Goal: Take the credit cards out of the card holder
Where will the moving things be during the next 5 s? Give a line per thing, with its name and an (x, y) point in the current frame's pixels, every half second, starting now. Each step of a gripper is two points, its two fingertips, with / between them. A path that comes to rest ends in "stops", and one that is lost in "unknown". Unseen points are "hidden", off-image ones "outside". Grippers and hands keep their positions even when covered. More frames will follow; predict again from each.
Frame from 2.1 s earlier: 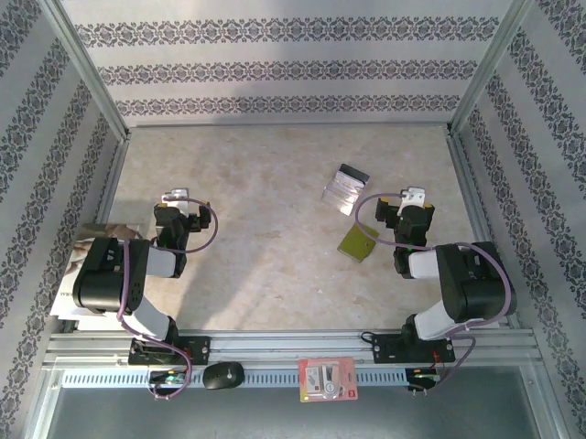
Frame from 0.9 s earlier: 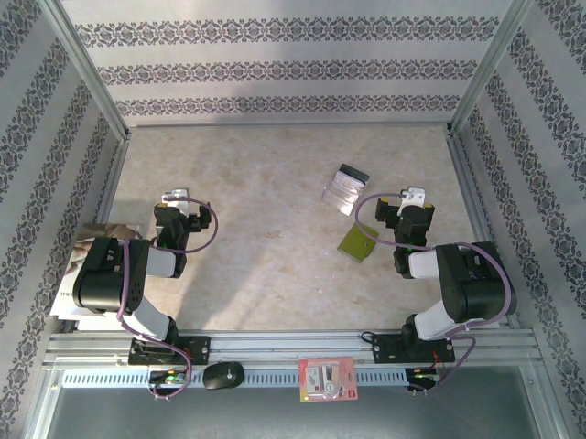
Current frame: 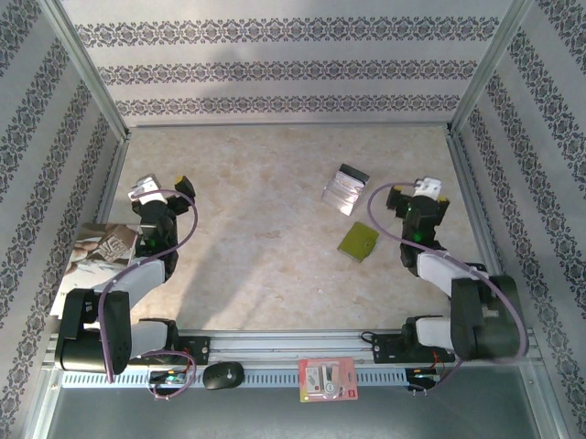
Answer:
clear plastic card stand: (345, 189) (345, 189) (345, 189) (345, 189) (345, 189) (345, 189) (345, 189) (343, 189) (321, 196) (298, 203) (293, 205)
robot's left gripper: (149, 191)/(179, 178) (171, 196)/(181, 176) (209, 188)/(225, 174) (215, 192)/(231, 181) (260, 179)/(274, 175) (265, 188)/(281, 184) (252, 192)/(270, 188) (244, 195)/(264, 192) (238, 201)/(258, 198) (232, 205)/(254, 202) (240, 198)/(255, 196)
robot's right gripper: (401, 188)/(434, 197) (401, 179)/(423, 197) (358, 190)/(373, 198) (351, 188)/(367, 194) (354, 189)/(370, 195) (380, 168)/(388, 180) (366, 161)/(373, 173) (353, 168)/(360, 177) (324, 174)/(332, 181) (290, 176)/(300, 183) (322, 176)/(330, 178)

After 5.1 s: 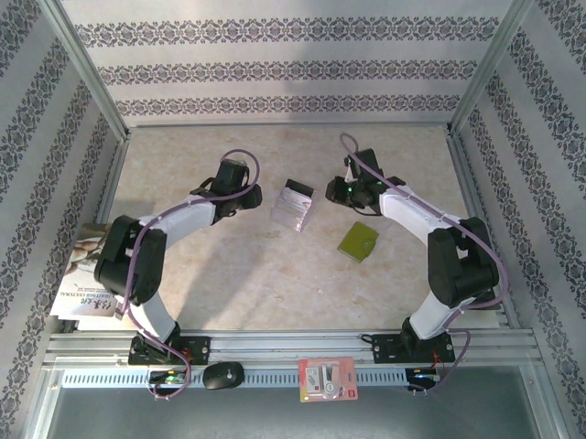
green card holder wallet: (358, 241) (358, 241) (358, 241) (358, 241) (358, 241) (358, 241) (358, 241) (355, 240) (349, 240) (318, 230) (281, 218)
robot's left gripper: (242, 196)/(256, 195) (245, 204)/(259, 203) (252, 211)/(265, 210) (253, 214)/(266, 213) (237, 208)/(257, 203) (217, 223)/(244, 214) (223, 223)/(247, 216) (227, 223)/(250, 217) (244, 226)/(263, 223) (266, 217)/(276, 218) (272, 208)/(274, 211)
robot's right gripper: (329, 193)/(335, 195) (322, 213)/(326, 214) (314, 202)/(318, 203) (309, 195)/(313, 196) (324, 190)/(338, 195) (371, 225)/(386, 236) (368, 234)/(378, 242) (372, 233)/(372, 233) (361, 228)/(361, 228) (324, 212)/(324, 212) (285, 199)/(285, 199)

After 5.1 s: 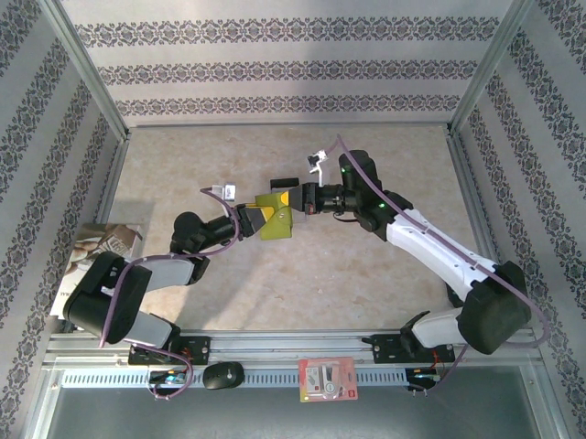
green card holder wallet: (274, 216) (270, 213) (265, 214) (261, 217) (260, 217) (261, 218) stops
robot's left gripper: (272, 207)/(273, 210) (271, 207)/(272, 208) (260, 210)/(263, 209) (258, 212)/(261, 211) (258, 212)/(260, 211) (259, 213)/(261, 211) (261, 217)/(263, 216) stops
robot's right gripper: (283, 199)/(283, 199) (290, 198)/(301, 198) (275, 219)/(291, 212) (265, 225)/(281, 217) (269, 221)/(279, 216) (274, 219)/(274, 219) (297, 214)/(297, 214) (275, 223)/(288, 216) (270, 224)/(281, 218) (275, 220)/(275, 220) (277, 219)/(277, 219)

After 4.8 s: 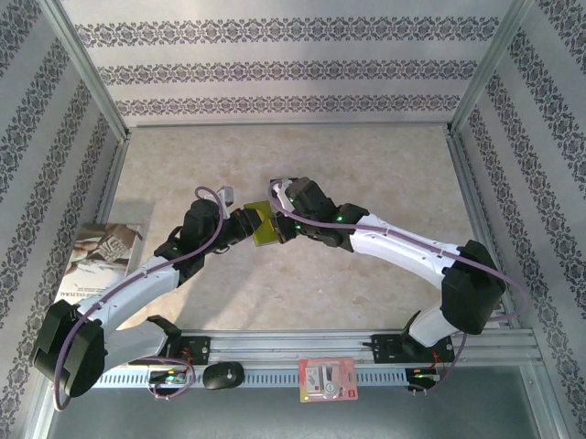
green card holder wallet: (262, 222) (265, 221) (273, 229) (278, 223) (281, 223) (287, 234) (295, 248) (287, 254) (283, 257) stops
robot's left gripper: (260, 218)/(263, 216) (262, 217)/(264, 216) (270, 224)/(271, 223) (277, 217)/(278, 217) (280, 217)/(280, 217) (268, 215)/(274, 213) (249, 216)/(260, 214) (220, 218)/(233, 215) (221, 221)/(234, 218) (229, 228)/(241, 225) (237, 229)/(247, 227)
robot's right gripper: (275, 220)/(275, 220) (290, 217)/(290, 217) (301, 223)/(310, 221) (290, 220)/(303, 217) (287, 222)/(292, 221) (302, 222)/(303, 222) (308, 241)/(309, 241) (273, 257)/(284, 250) (275, 253)/(277, 252) (275, 253)/(276, 253) (283, 248)/(284, 247)

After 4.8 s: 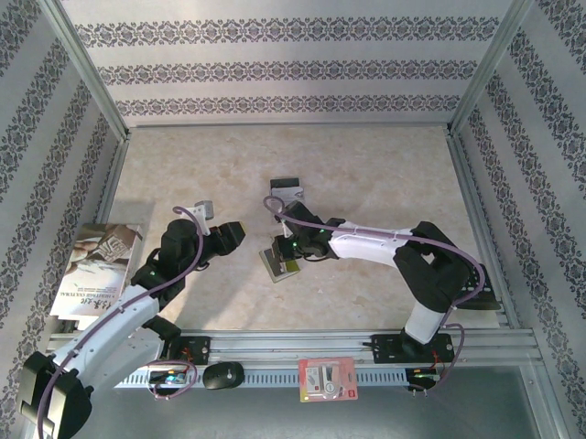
green card holder wallet: (281, 261) (282, 261) (287, 258) (293, 259) stops
robot's left gripper: (233, 228)/(244, 226) (251, 239)/(260, 238) (276, 241)/(278, 241) (284, 248)/(286, 249) (285, 251)/(287, 251) (280, 247)/(286, 247) (276, 254)/(283, 255) (278, 252)/(285, 252) (278, 255)/(283, 255) stops
robot's right gripper: (277, 251)/(279, 251) (292, 245)/(294, 245) (305, 245)/(306, 245) (313, 255)/(322, 257) (321, 239)/(331, 240) (294, 255)/(297, 255) (303, 264)/(304, 264) (298, 257)/(302, 257) (295, 251)/(300, 251) stops

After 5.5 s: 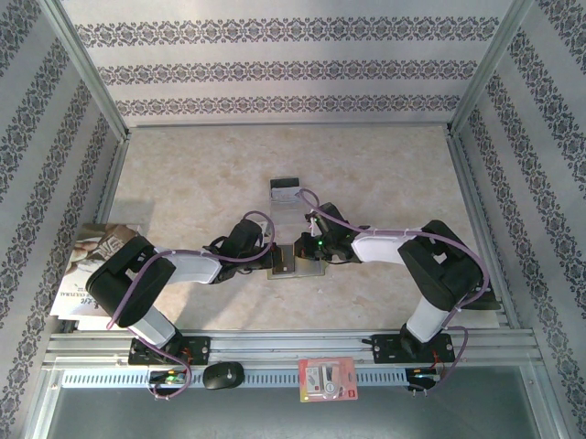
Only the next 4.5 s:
robot's left gripper: (281, 256)/(281, 256) (280, 256)/(280, 256) (275, 255)/(284, 254) (276, 256)/(286, 256) (281, 256)/(284, 256) (273, 257)/(283, 258) (266, 254)/(283, 258) (276, 257)/(287, 260) (281, 258)/(285, 259) (281, 258)/(285, 259)
robot's right gripper: (296, 251)/(296, 251) (296, 248)/(304, 249) (298, 251)/(311, 248) (299, 251)/(312, 249) (299, 250)/(306, 250) (299, 249)/(307, 249) (300, 249)/(309, 249) (302, 249)/(310, 250) (301, 252)/(308, 252) (298, 256)/(304, 256)

